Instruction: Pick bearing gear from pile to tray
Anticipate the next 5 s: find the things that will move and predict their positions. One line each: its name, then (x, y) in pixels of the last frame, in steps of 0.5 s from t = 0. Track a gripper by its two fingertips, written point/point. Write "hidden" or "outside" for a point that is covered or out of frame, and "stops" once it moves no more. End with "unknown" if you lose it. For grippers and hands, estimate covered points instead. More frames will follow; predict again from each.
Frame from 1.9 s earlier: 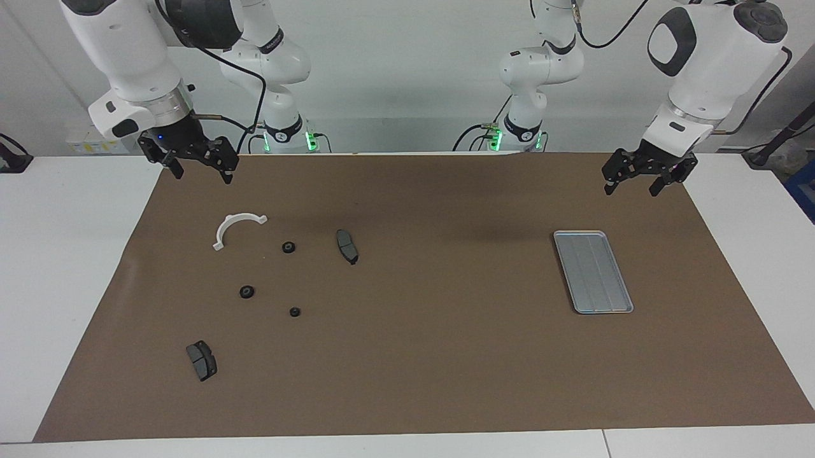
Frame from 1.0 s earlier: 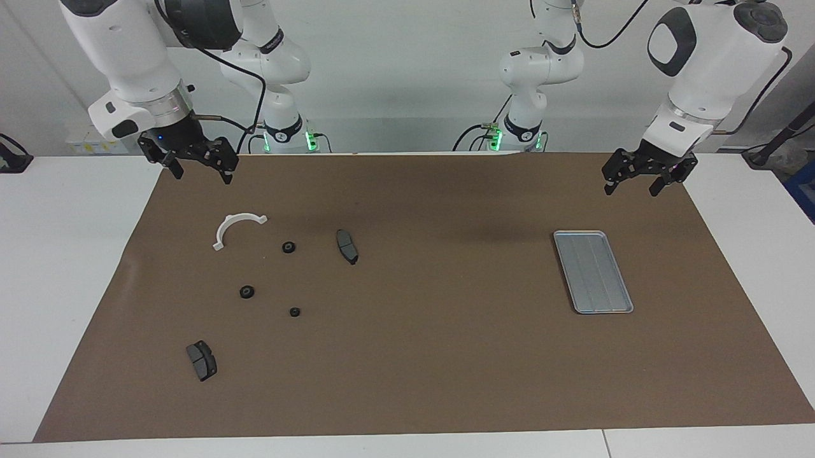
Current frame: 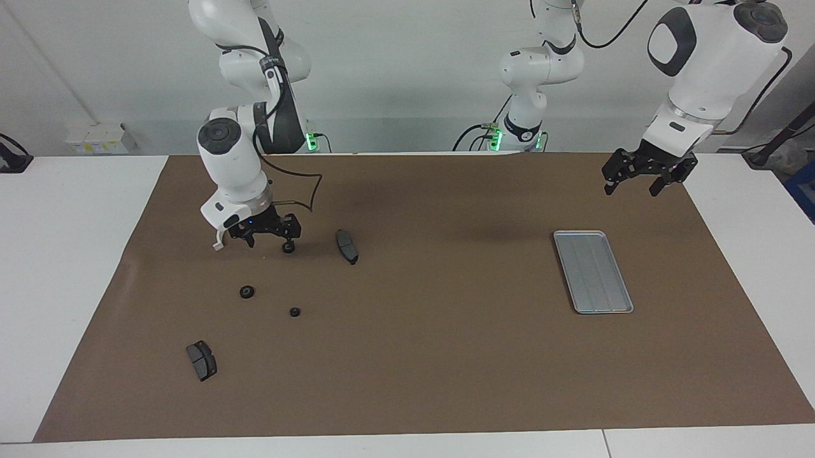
black bearing gear: (289, 247) (289, 247) (289, 247) (289, 247) (289, 247) (288, 250) (301, 252) (345, 249) (387, 255) (431, 268) (431, 267)
robot's right gripper: (253, 244)/(289, 244) (263, 251)/(297, 251) (268, 250)/(302, 249) (270, 250)/(303, 249) (270, 251)/(300, 249) (280, 252)/(292, 251) (290, 256)/(303, 256) (357, 251)/(371, 251) (408, 274)/(421, 276) (423, 272)/(436, 272) (416, 267)/(443, 269)

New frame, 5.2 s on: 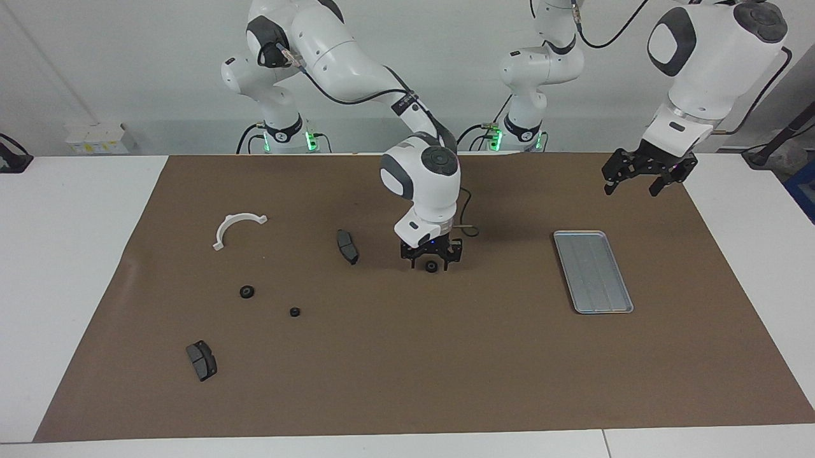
black bearing gear: (247, 291) (247, 291) (247, 291) (247, 291) (247, 291) (247, 291) (247, 291) (247, 291) (248, 293) (272, 291) (318, 284)
robot's left gripper: (611, 190)/(654, 191) (606, 197)/(649, 198) (523, 236)/(561, 234) (462, 259)/(498, 258) (448, 262)/(483, 260) (428, 261)/(462, 260) (421, 266)/(455, 265) (417, 270)/(450, 270) (419, 269)/(444, 269) (424, 268)/(441, 268) (426, 266)/(438, 266)
robot's right gripper: (402, 269)/(437, 272) (322, 267)/(359, 269) (251, 272)/(288, 270) (233, 284)/(270, 281) (232, 289)/(268, 287) (234, 293)/(259, 292) (236, 295)/(259, 294) (238, 298)/(251, 297) (239, 299)/(252, 298) (258, 298)/(272, 297) (309, 289)/(322, 290)

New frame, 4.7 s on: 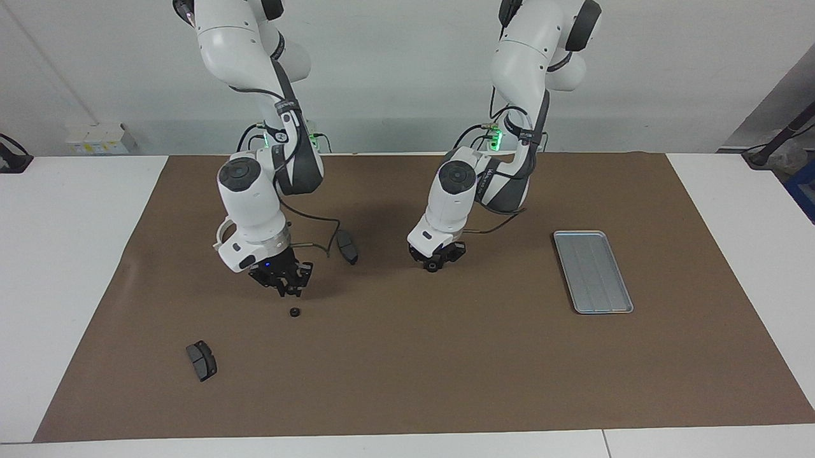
black bearing gear: (432, 266) (432, 266) (440, 267) (474, 272) (542, 271) (585, 270) (594, 271) (590, 275) stops
black bearing gear: (290, 289) (340, 280) (359, 277) (380, 276) (421, 265) (432, 263) stops
robot's left gripper: (425, 267)/(440, 267) (426, 266)/(438, 266) (433, 267)/(445, 267) (480, 273)/(492, 273) (541, 271)/(554, 273) (591, 269)/(604, 272) (596, 270)/(609, 274) (588, 273)/(601, 277) (581, 274)/(606, 279) (568, 278)/(592, 283) (512, 276)/(534, 276)
robot's right gripper: (281, 295)/(294, 295) (329, 284)/(342, 285) (351, 282)/(364, 283) (383, 281)/(395, 282) (428, 270)/(440, 270) (418, 267)/(441, 268) (372, 289)/(407, 292) (303, 310)/(339, 312) (276, 315)/(308, 315) (278, 315)/(303, 315) (283, 314)/(302, 314)

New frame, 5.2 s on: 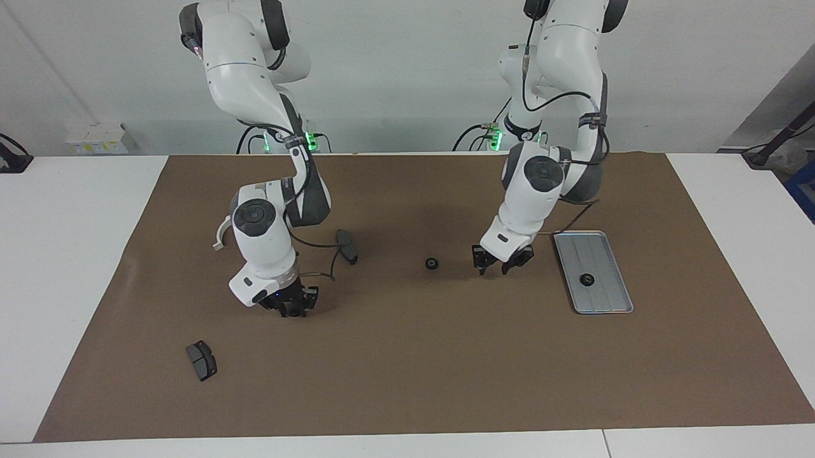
black bearing gear: (432, 263) (432, 263) (432, 263) (432, 263) (432, 263) (432, 263) (432, 263) (432, 263) (434, 264) (464, 270) (563, 261)
small black bearing gear: (294, 312) (294, 312) (293, 310) (287, 299) (290, 296) (290, 294) (294, 293) (308, 290) (322, 286) (357, 277) (427, 264)
robot's left gripper: (485, 273)/(506, 272) (433, 271)/(453, 270) (415, 265)/(435, 265) (420, 264)/(439, 264) (423, 265)/(442, 264) (423, 266)/(442, 265) (424, 267)/(441, 266) (427, 267)/(440, 267) (437, 271)/(449, 270) (490, 277)/(502, 276) (562, 264)/(575, 266)
robot's right gripper: (284, 314)/(303, 314) (288, 314)/(300, 314) (287, 313)/(297, 312) (280, 300)/(290, 300) (284, 297)/(294, 297) (285, 295)/(294, 295) (286, 295)/(295, 295) (299, 292)/(309, 292) (333, 284)/(343, 284) (380, 270)/(389, 271) (423, 266)/(432, 266)

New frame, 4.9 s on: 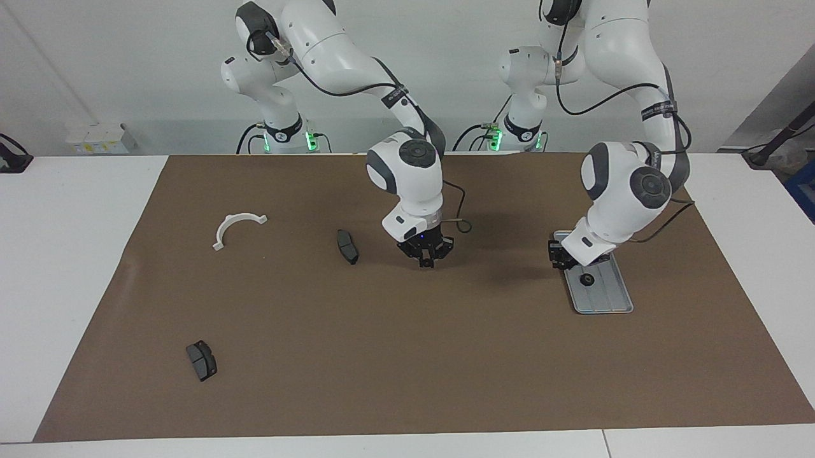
black bearing gear: (559, 262) (590, 249) stops
robot's left gripper: (556, 265)/(569, 267) (588, 252)/(601, 255) (587, 245)/(603, 251) (588, 249)/(606, 255) (551, 254)/(570, 257) (476, 258)/(496, 256) (434, 260)/(453, 258) (431, 271)/(450, 269) (425, 272)/(443, 271) (421, 268)/(438, 266) (420, 265)/(434, 264)
robot's right gripper: (420, 265)/(429, 266) (420, 265)/(437, 266) (378, 270)/(414, 274) (295, 262)/(334, 268) (225, 239)/(264, 248) (180, 204)/(222, 213) (171, 177)/(214, 185) (176, 177)/(220, 183) stops

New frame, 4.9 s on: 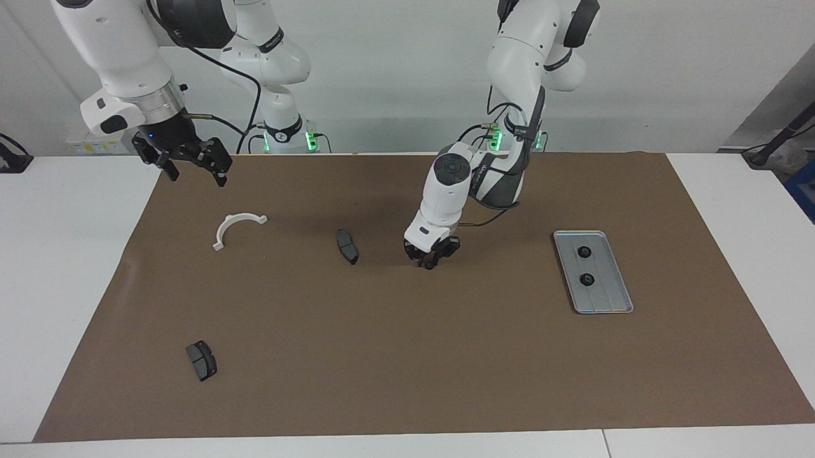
small black bearing gear: (429, 265) (429, 265) (430, 266) (432, 268) (444, 275) (560, 277) (605, 265) (607, 264) stops
robot's left gripper: (419, 265)/(435, 264) (422, 264)/(434, 263) (424, 264)/(433, 263) (427, 267)/(436, 266) (464, 277)/(473, 276) (559, 275)/(568, 275) (612, 260)/(621, 262) (607, 259)/(617, 261) (607, 258)/(631, 263) (624, 231)/(665, 239) (629, 183)/(673, 191)

